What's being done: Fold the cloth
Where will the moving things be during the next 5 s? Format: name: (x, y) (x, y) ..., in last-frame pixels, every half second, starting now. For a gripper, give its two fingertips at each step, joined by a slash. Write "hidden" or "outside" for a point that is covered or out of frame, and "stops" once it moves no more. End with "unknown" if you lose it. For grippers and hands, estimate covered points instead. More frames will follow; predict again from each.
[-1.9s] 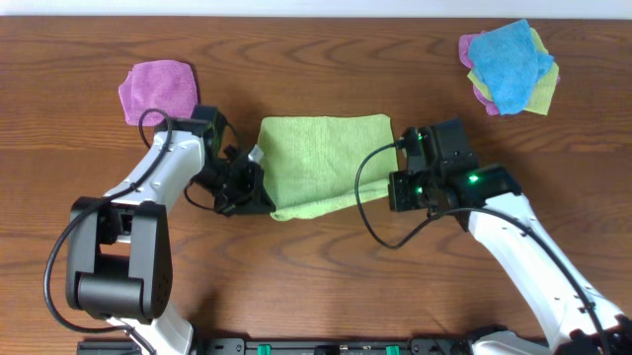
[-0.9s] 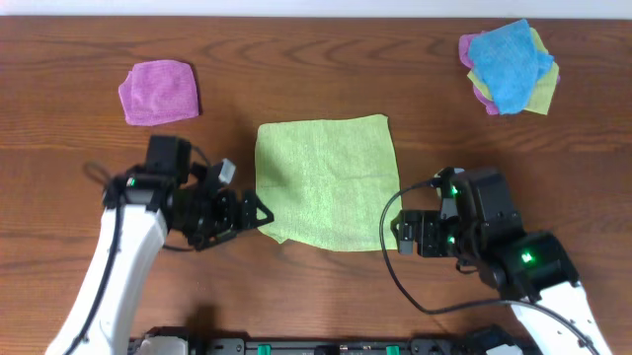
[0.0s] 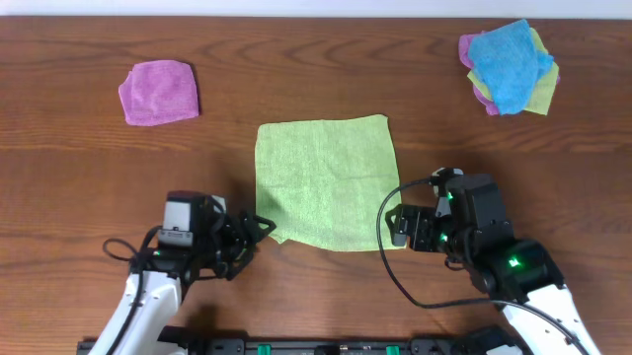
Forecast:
green cloth: (327, 183) (327, 183) (327, 183) (328, 185) (327, 189) (325, 195) (324, 200) stops
robot's left gripper: (255, 252)/(275, 226) (270, 254)/(284, 237) (279, 245)/(285, 237) (287, 242)/(288, 241) (292, 258)/(293, 257) (290, 277)/(291, 277) (285, 295)/(286, 295) (275, 285)/(276, 284) (275, 283)/(276, 282) (271, 282)/(284, 271) (272, 274)/(286, 261)
robot's right gripper: (387, 216)/(430, 220) (387, 215)/(429, 219) (387, 214)/(429, 219) (385, 215)/(427, 220) (386, 222)/(430, 227) (387, 223)/(429, 228) (393, 248)/(434, 253) (385, 253)/(419, 259) (377, 239)/(411, 247) (375, 237)/(408, 245) (372, 237)/(404, 245)

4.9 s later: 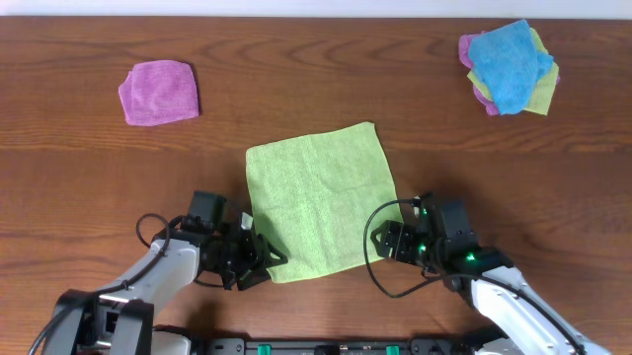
green cloth: (323, 204) (324, 202) (324, 202) (323, 202) (324, 195) (324, 182) (321, 173) (322, 169) stops
robot's left gripper: (272, 274)/(286, 261) (281, 269)/(289, 263) (281, 267)/(281, 266) (267, 266)/(268, 266) (261, 246)/(262, 245) (261, 207)/(262, 207) (253, 176)/(254, 176) (256, 166)/(257, 166) (257, 169)/(258, 168) (253, 170)/(258, 167) (229, 172)/(257, 151)
robot's right gripper: (372, 236)/(405, 245) (371, 237)/(403, 246) (370, 238)/(402, 247) (391, 255)/(391, 255) (395, 248)/(395, 248) (393, 215)/(393, 215) (380, 158)/(380, 158) (373, 137)/(373, 137) (373, 141)/(373, 141) (367, 140)/(386, 140) (372, 145)/(401, 147)

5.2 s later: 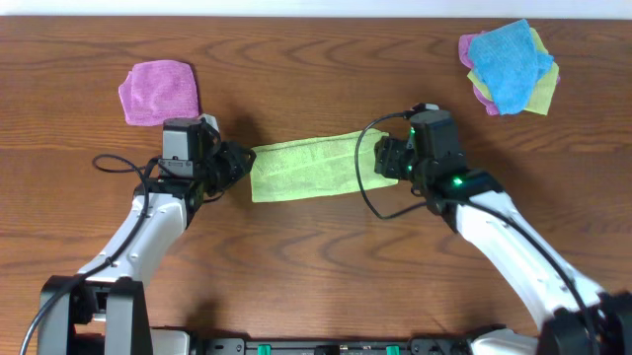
green cloth: (322, 167) (322, 167) (321, 166) (320, 166) (318, 166) (315, 166) (305, 166) (295, 167) (285, 168) (279, 168) (276, 170)
robot's left gripper: (248, 160)/(254, 155) (274, 160)/(275, 160) (274, 166)/(275, 165) (274, 166)/(275, 165) (274, 166)/(275, 165) (272, 166)/(272, 165) (271, 164)/(271, 164) (270, 167)/(270, 166) (255, 162)/(255, 162) (226, 160)/(227, 160) (204, 162)/(205, 162)
robot's right gripper: (376, 147)/(407, 151) (371, 157)/(404, 168) (366, 165)/(399, 176) (367, 172)/(397, 184) (379, 170)/(380, 170) (372, 154)/(372, 154) (331, 154)/(331, 154) (306, 168)/(306, 168) (293, 165)/(293, 165) (280, 167)/(280, 167) (263, 182)/(263, 182)

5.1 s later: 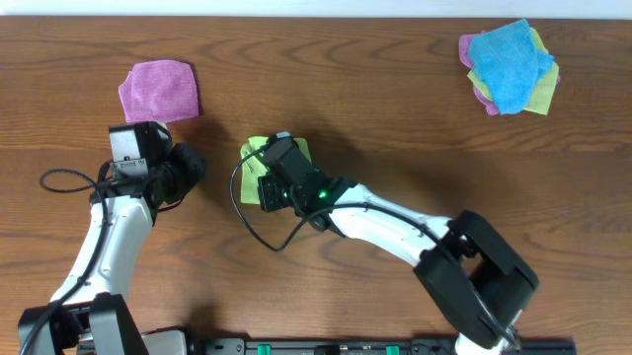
green cloth: (275, 171) (275, 172) (275, 173) (275, 173) (275, 173) (275, 173) (277, 172) (280, 158) (251, 102) (197, 47) (184, 56)
robot's left gripper: (204, 162)/(205, 161) (204, 162)/(204, 162) (199, 173)/(206, 166) (204, 196)/(210, 188) (221, 226)/(236, 195) (237, 211)/(254, 182) (255, 197)/(267, 174) (265, 182)/(265, 182) (241, 92)/(242, 91) (185, 42)/(186, 41) (167, 46)/(167, 45)
robot's right gripper: (263, 184)/(263, 184) (242, 189)/(265, 182) (248, 194)/(292, 181) (362, 212)/(412, 200) (412, 245)/(460, 240) stops

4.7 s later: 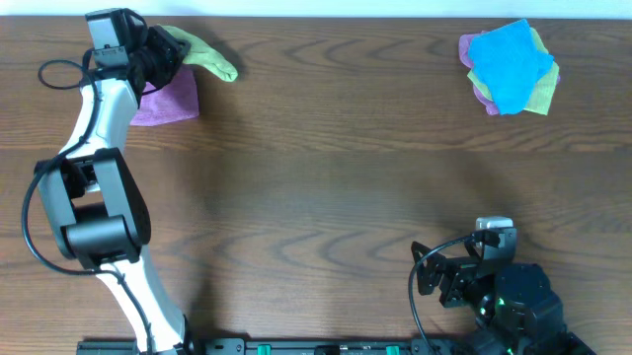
green cloth: (196, 51) (174, 59) (175, 79) (162, 83) (157, 85) stops
robot's left gripper: (185, 45)/(185, 44) (155, 58)/(155, 57) (157, 91)/(158, 90) (122, 113)/(137, 94) (108, 118)/(133, 86) (101, 92)/(137, 61) (116, 130)/(162, 110) (136, 195)/(193, 196) (157, 230)/(208, 233) (158, 240)/(208, 243) (158, 240)/(208, 243)

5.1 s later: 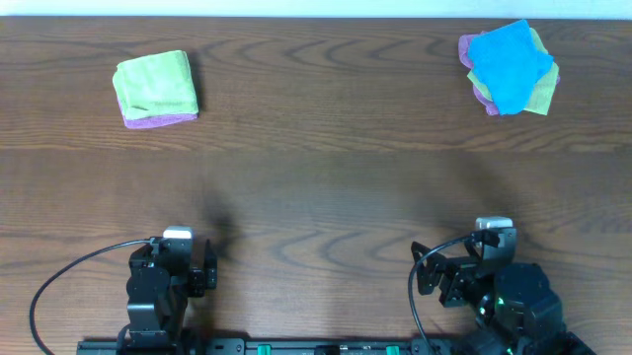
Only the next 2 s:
robot's right gripper: (415, 244)/(464, 241) (447, 232)/(500, 233) (449, 239)/(501, 241) stops

